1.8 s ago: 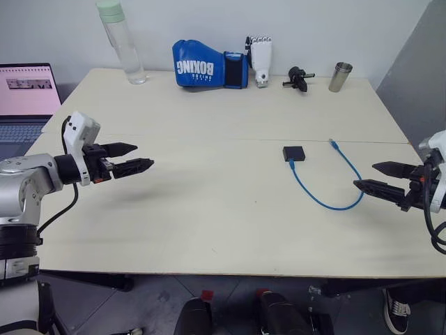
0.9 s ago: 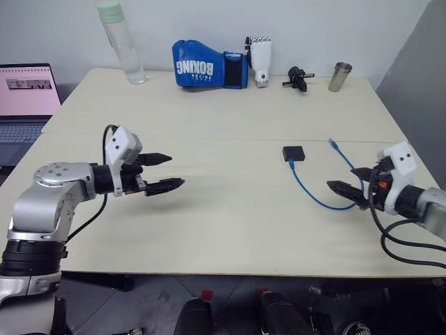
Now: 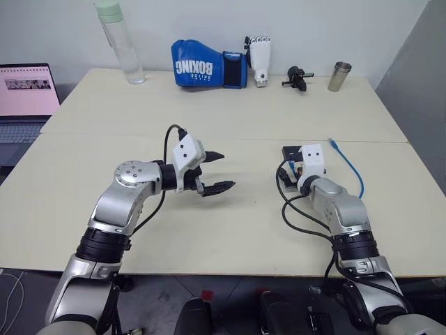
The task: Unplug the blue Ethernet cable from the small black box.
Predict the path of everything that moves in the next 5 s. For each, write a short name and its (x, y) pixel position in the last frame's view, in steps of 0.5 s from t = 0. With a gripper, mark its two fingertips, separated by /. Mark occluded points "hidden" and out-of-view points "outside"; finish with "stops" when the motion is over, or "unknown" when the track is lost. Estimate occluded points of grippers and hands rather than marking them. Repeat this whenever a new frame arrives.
small black box: (294, 154) (292, 154) (272, 147) (252, 140) (236, 134) (234, 132) (235, 139) (240, 147) stops
blue Ethernet cable: (330, 179) (330, 179) (322, 170) (314, 161) (307, 153) (306, 152) (302, 154) (304, 157) (306, 156) (305, 156) (301, 157)
left gripper: (225, 156)/(236, 183) (223, 155)/(233, 182) (225, 144)/(236, 167) (226, 133)/(238, 152) (229, 126)/(239, 138) (231, 126)/(236, 131) (234, 133)/(238, 136) (239, 140)/(242, 144) stops
right gripper: (301, 157)/(280, 170) (295, 160)/(288, 163) (281, 151)/(277, 156) (267, 142)/(266, 148) (256, 135)/(257, 142) (254, 131)/(255, 140) (258, 134)/(256, 157) (263, 138)/(259, 161) (259, 143)/(257, 159) (256, 149)/(255, 160) (258, 151)/(254, 157)

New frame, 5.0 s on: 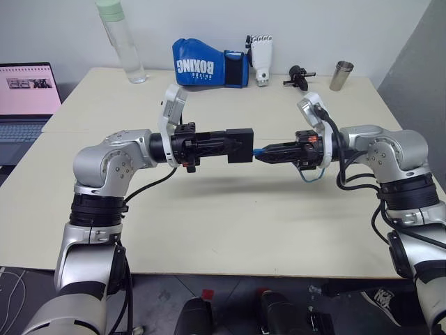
small black box: (240, 146) (240, 147) (240, 147) (240, 147) (239, 148) (238, 149) (237, 149) (232, 148) (208, 135) (187, 139) (181, 149)
blue Ethernet cable: (301, 157) (302, 159) (302, 159) (302, 159) (311, 163) (326, 177) (344, 189) (350, 187) stops
left gripper: (238, 139)/(242, 144) (239, 140)/(242, 145) (239, 140)/(242, 145) (239, 140)/(242, 145) (237, 141)/(241, 146) (237, 142)/(241, 147) (236, 143)/(240, 148) (231, 142)/(234, 147) (206, 130)/(210, 133) (184, 136)/(191, 139) (171, 142)/(188, 150)
right gripper: (258, 151)/(254, 157) (257, 151)/(256, 158) (257, 151)/(256, 158) (256, 151)/(254, 156) (271, 156)/(269, 160) (302, 168)/(300, 172) (315, 171)/(310, 178) (314, 154)/(304, 170) (296, 143)/(281, 165) (268, 154)/(250, 179) (261, 162)/(244, 189)

